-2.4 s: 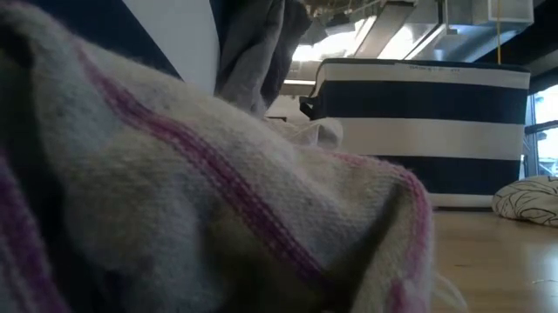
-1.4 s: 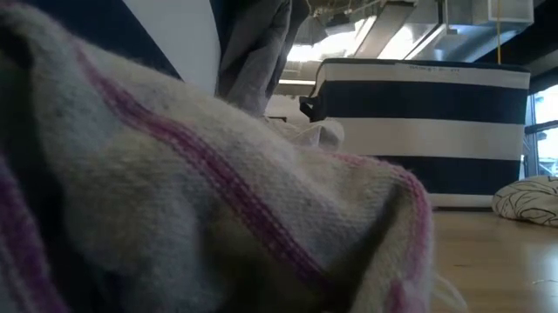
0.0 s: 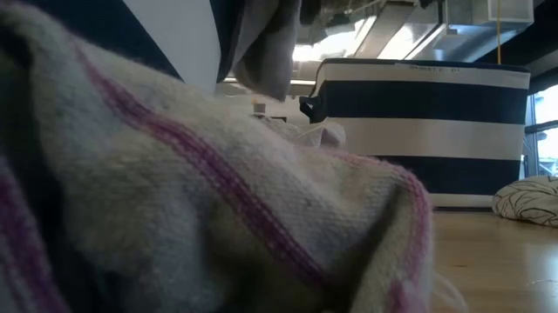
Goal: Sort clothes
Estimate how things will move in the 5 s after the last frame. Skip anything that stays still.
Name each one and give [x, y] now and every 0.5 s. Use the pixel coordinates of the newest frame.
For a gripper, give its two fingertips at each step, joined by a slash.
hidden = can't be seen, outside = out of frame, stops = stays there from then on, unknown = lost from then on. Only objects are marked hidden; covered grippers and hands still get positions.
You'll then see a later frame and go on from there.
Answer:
grey garment: [263, 39] [261, 29] [259, 31] [258, 32] [254, 35] [248, 39] hidden hidden hidden hidden hidden
pink-striped woven cloth: [192, 196] [192, 196] [192, 196] [192, 196] [192, 197] [197, 202] [208, 210] [220, 218] [223, 219] stops
navy and white striped basket: [118, 78] [118, 78] [118, 78] [118, 78] [116, 78] [112, 79] [105, 82] [99, 85] [102, 85] [108, 85] [109, 85]
black robot gripper: outside outside outside outside outside [191, 56]/[200, 60] [177, 64]/[188, 68] [164, 72]/[175, 77] outside outside outside

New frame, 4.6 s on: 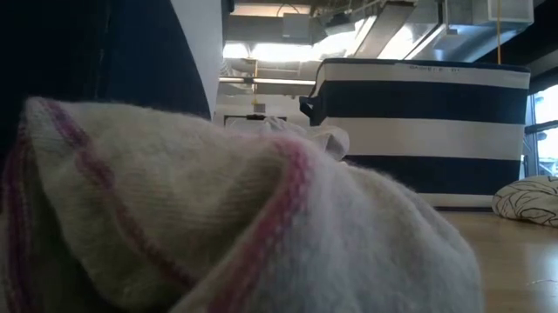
small white garment: [303, 141] [303, 141] [303, 141] [303, 141] [303, 141] [303, 141] hidden hidden [322, 123] [328, 31] hidden
black robot gripper: outside outside outside [313, 27]/[324, 34] [327, 81]/[339, 90] [304, 109]/[318, 120] [300, 172]/[314, 181] [313, 164]/[320, 169] [327, 125]/[333, 131] outside outside

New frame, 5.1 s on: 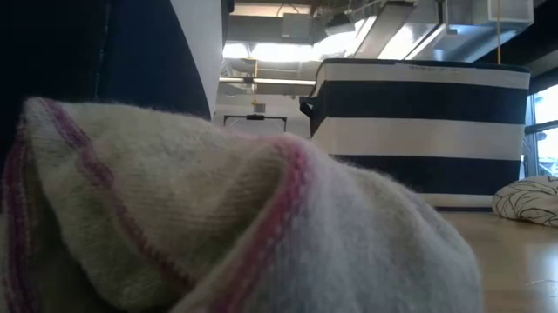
cream garment: hidden hidden hidden hidden hidden hidden hidden hidden [401, 175] [454, 169] [463, 162]
pink-striped woven cloth: [225, 217] [225, 217] [225, 217] [225, 217] [225, 217] [225, 217] [225, 217] [225, 217] [240, 220] [253, 222] [253, 222]
black robot gripper: outside outside outside outside outside [275, 142]/[288, 148] [280, 159]/[291, 164] [290, 187]/[296, 191] [392, 190]/[398, 194] [442, 169]/[458, 175] [409, 160]/[430, 167]

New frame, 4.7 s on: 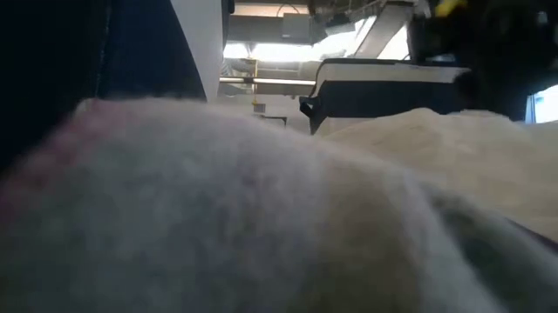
cream garment: [458, 167] [466, 159] [467, 156] [468, 156] [478, 158] [434, 133] [350, 90] [281, 56] [268, 54] [263, 54] [271, 55]
black robot gripper: [440, 156]/[462, 163] [387, 163]/[409, 170] [357, 178]/[375, 184] [355, 187]/[365, 191] [397, 174]/[404, 178] outside outside outside outside outside outside

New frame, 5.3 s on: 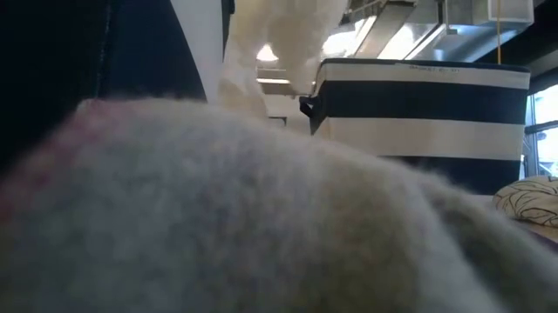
cream garment: [275, 54] [340, 54] [353, 64] [335, 89] [318, 104] [318, 104] [318, 104] [318, 104] [319, 105] [325, 106] [328, 104]
black robot gripper: outside outside [372, 16]/[378, 17] [385, 71]/[392, 72] [400, 111]/[410, 112] [372, 69]/[390, 73] [309, 62]/[327, 67] [296, 62]/[310, 63] [287, 66]/[298, 65] [302, 86]/[314, 90] [317, 81]/[322, 83]

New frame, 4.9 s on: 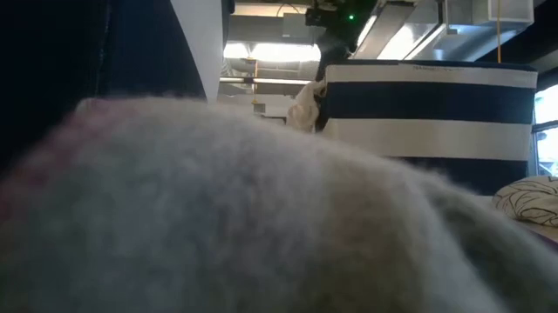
cream garment: [326, 106] [341, 92] [356, 79] [371, 65] hidden hidden hidden hidden hidden hidden hidden
black robot gripper: [315, 84]/[320, 86] [332, 61]/[337, 62] [348, 37]/[354, 38] [365, 14]/[371, 14] [375, 95]/[381, 95] [377, 97]/[384, 97] [378, 79]/[385, 79] [378, 62]/[386, 61] [352, 146]/[358, 151] [336, 189]/[348, 196] [342, 213]/[356, 219]

